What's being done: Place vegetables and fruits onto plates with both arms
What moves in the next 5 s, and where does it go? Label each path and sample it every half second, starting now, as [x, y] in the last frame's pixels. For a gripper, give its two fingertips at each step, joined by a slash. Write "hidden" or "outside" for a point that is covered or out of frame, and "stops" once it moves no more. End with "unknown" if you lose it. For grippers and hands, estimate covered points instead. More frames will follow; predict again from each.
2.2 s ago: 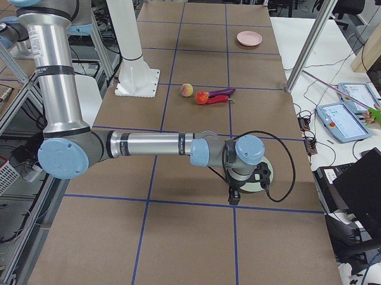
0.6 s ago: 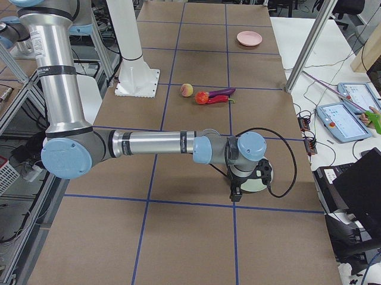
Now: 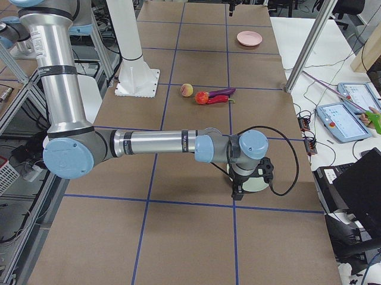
purple eggplant: [221, 93] [221, 93] [221, 93] [221, 93] [221, 93] [221, 93] [220, 93] [219, 93] [219, 91] [221, 88] [229, 74]
robot's left gripper: [232, 12]/[230, 18] [229, 34]/[229, 40] [231, 58]/[234, 66] [233, 71]/[237, 79] [232, 79]/[236, 87] [228, 84]/[232, 92] [227, 86]/[231, 94] [227, 89]/[229, 94] [226, 90]/[228, 94] [230, 87]/[231, 91] [237, 75]/[239, 79]
robot's right gripper: [232, 175]/[234, 195] [234, 171]/[236, 191] [234, 165]/[237, 185] [234, 163]/[237, 182] [234, 162]/[237, 181] [234, 161]/[237, 181] [234, 161]/[238, 181] [234, 162]/[238, 181] [234, 161]/[238, 181] [235, 159]/[239, 178] [241, 147]/[246, 166]

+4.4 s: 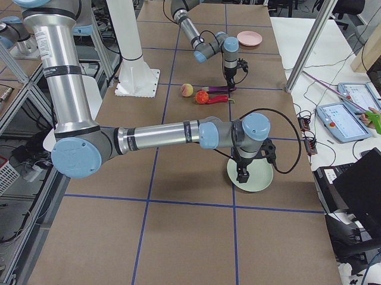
purple eggplant: [220, 90] [228, 76] [236, 61] [243, 47] [249, 36] [252, 30] [251, 31] [249, 33] stops
robot's left gripper: [229, 88]/[230, 92] [236, 77]/[238, 80] [247, 60]/[249, 64] [253, 49]/[256, 52] [261, 31]/[264, 34] [262, 26]/[264, 30] [261, 26]/[262, 29] [257, 31]/[258, 35] [255, 31]/[256, 35] [254, 30]/[256, 35] [255, 25]/[259, 34]
robot's right gripper: [235, 159]/[239, 179] [240, 150]/[245, 169] [241, 121]/[244, 137] [230, 101]/[231, 115] [219, 91]/[219, 104] [211, 89]/[210, 101] [205, 90]/[205, 102] [203, 90]/[202, 101] stops

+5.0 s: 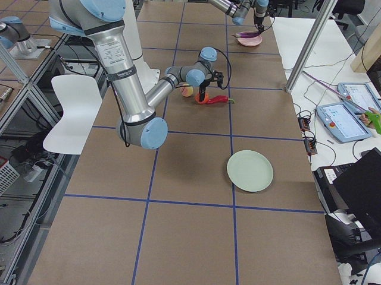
red pomegranate: [202, 97] [202, 97] [202, 97] [202, 97] [202, 97] [203, 96] [206, 91] [212, 92] [223, 104] [233, 116] [243, 130]
robot's left gripper: [255, 25]/[259, 34] [257, 23]/[260, 32] [257, 23]/[261, 31] [257, 22]/[261, 31] [258, 22]/[262, 30] [259, 20]/[263, 28] [259, 23]/[263, 31] [256, 34]/[260, 43] [244, 50]/[249, 58] [225, 70]/[230, 78] [218, 81]/[222, 89]
robot's right gripper: [201, 90]/[201, 101] [202, 88]/[202, 100] [203, 88]/[203, 99] [202, 90]/[202, 101] [202, 91]/[202, 102] [202, 91]/[202, 101] [205, 87]/[205, 96] [213, 81]/[212, 91] [224, 85]/[224, 95] [234, 106]/[236, 116] [242, 124]/[245, 135]

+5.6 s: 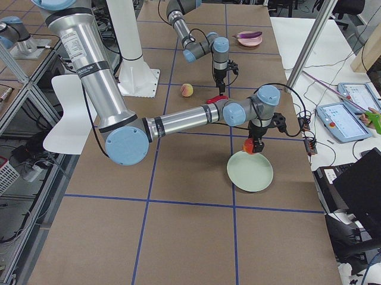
red chili pepper: [219, 99] [219, 99] [219, 99] [219, 99] [224, 94] [229, 89] [236, 80] [245, 67] [255, 54] [259, 41] [261, 28]
red pomegranate: [251, 146] [252, 149] [253, 152] [254, 155] [253, 160] [252, 166] [251, 170] [250, 174] [250, 177] stops
robot's left gripper: [218, 88]/[221, 96] [217, 91]/[220, 99] [217, 93]/[220, 101] [216, 95]/[219, 102] [217, 98]/[218, 101] [225, 89]/[227, 92] [231, 80]/[233, 83] [238, 69]/[240, 72] [252, 52]/[253, 55] [259, 36]/[260, 39] [260, 23]/[262, 26]
robot's right gripper: [250, 139]/[254, 151] [252, 141]/[256, 154] [253, 144]/[257, 157] [253, 147]/[258, 160] [254, 153]/[258, 166] [251, 159]/[256, 172] [249, 163]/[254, 175] [250, 159]/[256, 173] [251, 144]/[256, 158] [243, 114]/[244, 129] [225, 94]/[224, 106]

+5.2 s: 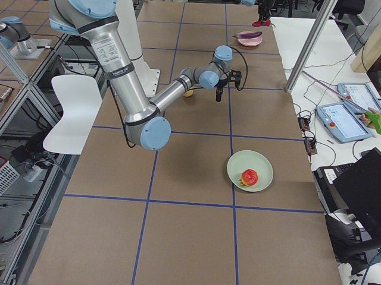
red chili pepper: [263, 23] [262, 25] [260, 30] [257, 36] [257, 37] stops
yellow-pink peach: [187, 90] [187, 90] [187, 90] [187, 90] [187, 90] [187, 90] [187, 90] [187, 90] [187, 90] [189, 86] [196, 87]
robot's left gripper: [259, 23]/[261, 25] [259, 25]/[261, 27] [258, 32]/[260, 34] [254, 37]/[256, 40] [254, 35]/[256, 38] [255, 28]/[261, 35] [257, 26]/[263, 33] stops
robot's right gripper: [220, 89]/[218, 101] [207, 83]/[204, 94] [200, 82]/[198, 92] [200, 82]/[198, 92] [200, 82]/[197, 92] [197, 82]/[195, 92] [191, 83]/[189, 93] [189, 84]/[187, 94] [188, 84]/[186, 94] [188, 83]/[186, 92] [197, 78]/[195, 87]

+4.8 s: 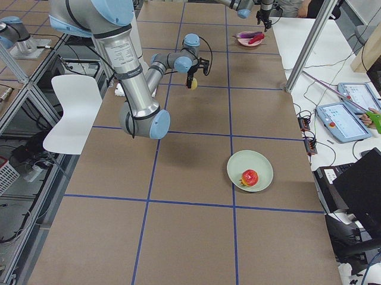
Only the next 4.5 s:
yellow-pink peach: [191, 83] [204, 92] [218, 102] [231, 111] [240, 127] [249, 141] [253, 149] [257, 157] [259, 162] [254, 158]
robot's left gripper: [258, 25]/[265, 32] [259, 25]/[265, 32] [248, 22]/[252, 28] [238, 15]/[240, 21] [237, 11]/[240, 17] [239, 8]/[242, 14] [240, 5]/[241, 11] [239, 5]/[241, 11] [237, 5]/[238, 12] [231, 2]/[231, 9]
robot's right gripper: [192, 79]/[190, 88] [207, 80]/[206, 90] [220, 90]/[221, 100] [228, 105]/[231, 114] [237, 118]/[241, 128] [247, 136]/[252, 147] [248, 148]/[254, 159] [248, 149]/[253, 161] [248, 141]/[254, 155] [236, 137]/[240, 154]

